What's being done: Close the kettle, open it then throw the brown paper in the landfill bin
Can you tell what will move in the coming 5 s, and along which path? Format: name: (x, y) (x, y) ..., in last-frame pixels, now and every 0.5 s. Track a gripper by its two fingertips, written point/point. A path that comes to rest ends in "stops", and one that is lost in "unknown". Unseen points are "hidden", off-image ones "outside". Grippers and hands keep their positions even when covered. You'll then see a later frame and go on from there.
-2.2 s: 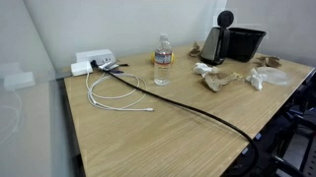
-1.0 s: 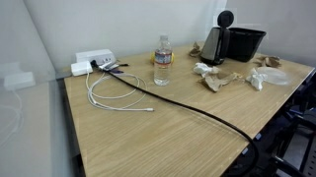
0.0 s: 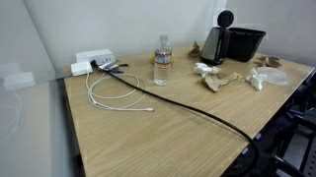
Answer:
gripper: outside outside (241, 7)/(222, 8) (233, 9)/(225, 9) (224, 10)/(224, 10) (225, 8)/(225, 8) (227, 5)/(227, 5) (230, 11)/(230, 11) (226, 16)/(226, 16) (225, 12)/(225, 12) (220, 18)/(220, 18)

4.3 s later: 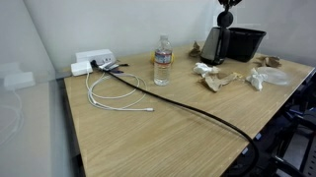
gripper: (226, 13)/(226, 13) (223, 17)/(223, 17) (219, 16)/(219, 16) (220, 23)/(220, 23) (222, 25)/(222, 25) (221, 25)/(221, 25) (222, 24)/(222, 24) (225, 25)/(225, 25) (227, 25)/(227, 25) (234, 25)/(225, 25) (239, 19)/(221, 18)

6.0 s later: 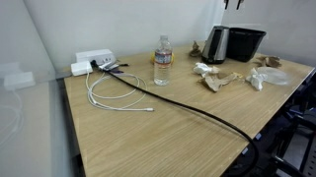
gripper: (237, 8)/(226, 8) (228, 11)/(228, 11) (224, 15)/(224, 15) (223, 19)/(223, 19) (223, 19)/(223, 19) (223, 25)/(222, 25) (219, 25)/(219, 25) (219, 25)/(218, 25) (224, 25)/(224, 25) (226, 23)/(226, 23) (228, 22)/(228, 22)

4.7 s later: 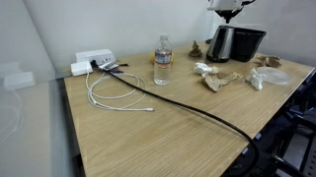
gripper: (227, 22)/(227, 22) (228, 23)/(228, 23) (228, 25)/(227, 25) (225, 25)/(225, 25) (226, 25)/(226, 25) (226, 25)/(226, 25) (229, 26)/(229, 26) (230, 26)/(229, 26) (238, 24)/(229, 25) (241, 19)/(223, 19) (241, 7)/(223, 5)

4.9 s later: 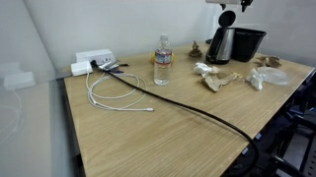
crumpled brown paper: (218, 82) (218, 82) (218, 82) (218, 82) (218, 82) (218, 82) (218, 82) (218, 82) (217, 81) (217, 79) (222, 66)
gripper: (242, 10)/(224, 9) outside (238, 5)/(216, 2) (242, 30)/(219, 31) (243, 53)/(227, 57) (237, 66)/(218, 69) (228, 76)/(209, 78) (217, 78)/(199, 78) (213, 81)/(201, 82) (208, 80)/(206, 80) (213, 67)/(213, 67)

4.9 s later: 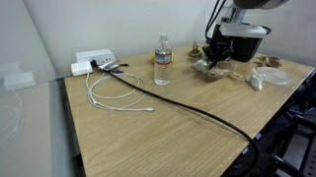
crumpled brown paper: (221, 69) (229, 45) (231, 13) hidden hidden hidden (246, 3) (247, 13) (247, 21) (245, 27) hidden
gripper: (212, 69)/(211, 69) (220, 47)/(220, 47) (219, 10)/(219, 10) outside outside outside outside (239, 12)/(239, 12) (242, 20)/(241, 20) (244, 21)/(239, 18) (251, 11)/(240, 5)

